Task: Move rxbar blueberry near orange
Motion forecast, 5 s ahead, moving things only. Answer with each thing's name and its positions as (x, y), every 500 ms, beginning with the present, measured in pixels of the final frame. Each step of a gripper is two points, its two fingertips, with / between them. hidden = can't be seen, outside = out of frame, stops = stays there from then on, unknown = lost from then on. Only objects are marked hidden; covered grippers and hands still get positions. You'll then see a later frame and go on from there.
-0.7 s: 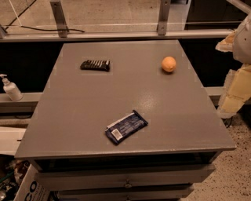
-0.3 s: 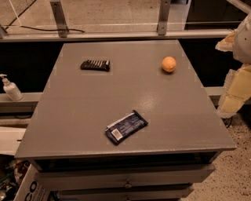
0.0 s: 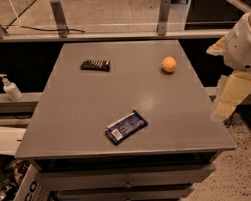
blue rxbar blueberry snack bar: (126, 127) (126, 127) (126, 127) (126, 127) (126, 127) (126, 127) (126, 127) (126, 127) (125, 127) (126, 124) (129, 116)
robot gripper with yellow fingers: (216, 119)/(208, 51) (199, 125)/(188, 58) (182, 130)/(169, 66) (167, 133)/(152, 71) (158, 137)/(142, 78) (153, 141)/(137, 85) (151, 144)/(134, 90) (143, 142)/(129, 95) (137, 136)/(128, 105) (135, 128)/(131, 110) (138, 119)/(134, 104)

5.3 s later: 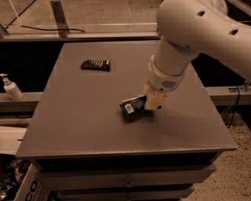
blue rxbar blueberry snack bar: (140, 105) (162, 87) (182, 76) (194, 69) (193, 69) (191, 70) (189, 73) (188, 75) (188, 75) (189, 76) (189, 77)
robot gripper with yellow fingers: (149, 109)/(146, 93) (171, 92)/(168, 77) (190, 81)/(188, 68) (203, 74)/(201, 62) (202, 73)/(200, 61) (199, 75)/(198, 64) (196, 76)/(195, 66) (196, 77)/(195, 67) (196, 78)/(195, 68) (196, 82)/(195, 66) (203, 82)/(204, 56)

